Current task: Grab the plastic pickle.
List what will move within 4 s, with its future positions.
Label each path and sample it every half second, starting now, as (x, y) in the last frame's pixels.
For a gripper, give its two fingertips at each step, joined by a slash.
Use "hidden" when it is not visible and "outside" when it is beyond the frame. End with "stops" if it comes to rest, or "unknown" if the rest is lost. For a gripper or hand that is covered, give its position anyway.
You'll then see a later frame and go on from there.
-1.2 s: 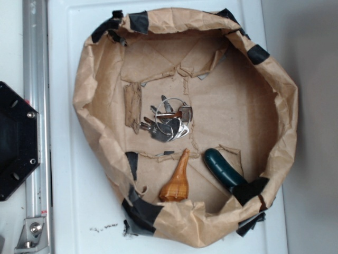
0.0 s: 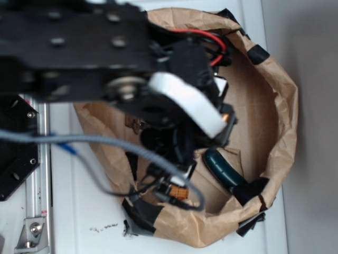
black robot gripper: (182, 170)/(214, 91) (204, 184)/(231, 124) (210, 195)/(232, 146) (203, 181)/(225, 120) (196, 167)/(217, 95) (195, 159)/(216, 85) (210, 170)/(230, 108) (211, 194)/(232, 139) (215, 185)/(226, 164)

